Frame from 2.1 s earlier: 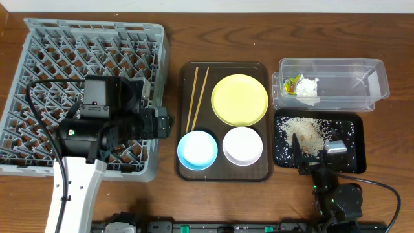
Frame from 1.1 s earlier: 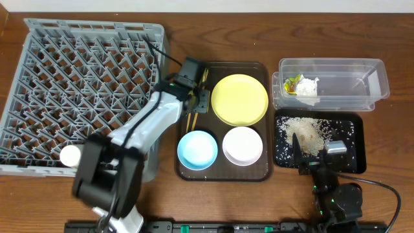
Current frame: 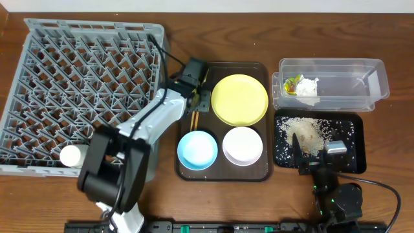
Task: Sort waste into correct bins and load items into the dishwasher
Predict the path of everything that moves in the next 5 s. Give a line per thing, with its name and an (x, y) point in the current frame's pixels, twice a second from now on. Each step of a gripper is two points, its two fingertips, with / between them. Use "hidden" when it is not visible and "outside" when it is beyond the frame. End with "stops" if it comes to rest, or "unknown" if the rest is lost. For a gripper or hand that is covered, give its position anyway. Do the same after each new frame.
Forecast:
wooden chopstick: (201, 99) (203, 99) (205, 100) (193, 102) (171, 103) (149, 104) stops
wooden chopstick: (196, 99) (195, 99) (195, 99) (195, 100) (195, 100) (195, 100) (195, 100) (195, 100) (193, 106) (164, 97) (147, 105)
left gripper: (203, 101)/(195, 99) (209, 106)/(199, 103) (207, 107)/(200, 105) (193, 106)/(188, 104) (172, 103)/(167, 102) (151, 100)/(146, 100) (190, 94)/(179, 91) (200, 99)/(189, 96) (198, 101)/(193, 99) (168, 96)/(163, 94) (151, 96)/(146, 95)

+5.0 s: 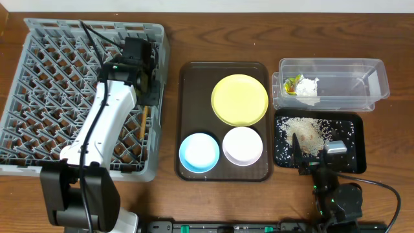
pale pink bowl: (243, 146) (243, 146) (243, 146) (243, 146) (245, 148) (247, 149) (248, 145) (178, 94) hidden (113, 78) (113, 84)
left gripper: (151, 96)/(146, 95) (180, 101)/(168, 98) (230, 126)/(217, 120) (230, 128)/(217, 122) (232, 135)/(223, 133) (235, 142)/(229, 144) (235, 137)/(230, 140) (164, 92)/(162, 97) (113, 81)/(109, 84) (103, 79)/(99, 83) (101, 81)/(98, 85)

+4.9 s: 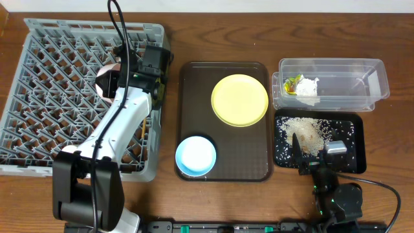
pale pink bowl: (111, 83) (120, 88) (134, 106) (133, 110) (133, 111) (133, 111) (133, 111) (133, 111) (133, 112) hidden hidden
light blue bowl: (195, 156) (195, 156) (195, 156) (195, 156) (207, 158) (216, 159) (216, 142) (170, 119) (113, 96) (99, 91) (113, 98)
left gripper: (100, 80)/(96, 84) (109, 85)/(105, 89) (128, 96)/(124, 104) (182, 136)/(167, 137) (198, 151)/(187, 154) (207, 156)/(198, 160) (204, 140)/(197, 144) (158, 118)/(152, 122) (101, 97)/(97, 101) (88, 91)/(84, 95) (102, 96)/(98, 100)

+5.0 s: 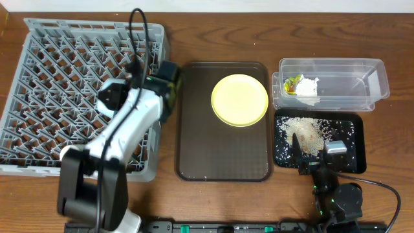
light blue bowl: (113, 98) (120, 107) stops
yellow plate: (239, 100) (239, 100) (239, 100) (243, 101) (247, 102) (243, 78) (177, 47) (116, 37) (85, 51) (58, 73) (41, 85)
left gripper: (102, 96)/(98, 100) (205, 101)/(197, 101) (224, 110)/(217, 113) (224, 107)/(219, 110) (224, 105)/(221, 108) (215, 80)/(213, 84) (157, 63)/(155, 67) (105, 62)/(103, 66) (77, 81)/(75, 85) (47, 104)/(45, 108) (34, 113)/(31, 117)

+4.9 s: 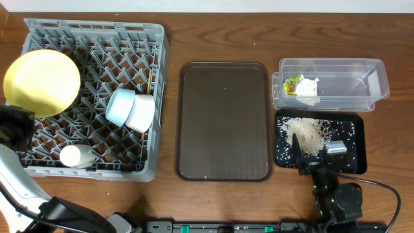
yellow plate: (42, 83) (39, 90) (56, 89) (52, 87) (62, 87) (69, 86) (69, 86) (69, 86) (69, 86) (76, 81) (79, 77)
left gripper: (34, 113)/(32, 117) (32, 113)/(30, 118) (53, 106)/(49, 110) (50, 105)/(46, 110) (57, 103)/(53, 108) (67, 99)/(61, 105) (64, 97)/(56, 104) (52, 96)/(46, 102) (51, 96)/(46, 102) (62, 97)/(57, 102) (68, 97)/(63, 102)

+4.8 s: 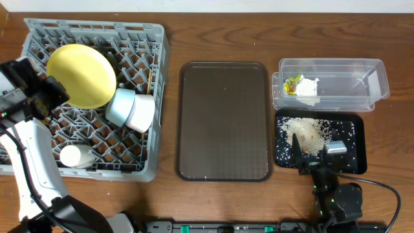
yellow plate: (82, 76) (75, 77) (75, 81) (82, 91) (83, 98) stops
left gripper: (69, 97)/(64, 102) (67, 97)/(62, 102) (73, 98)/(68, 102) (92, 102)/(82, 106) (110, 112)/(91, 120) (121, 120)/(99, 131) (137, 116)/(107, 123) (144, 123)/(113, 127) (143, 128)/(115, 133) stops

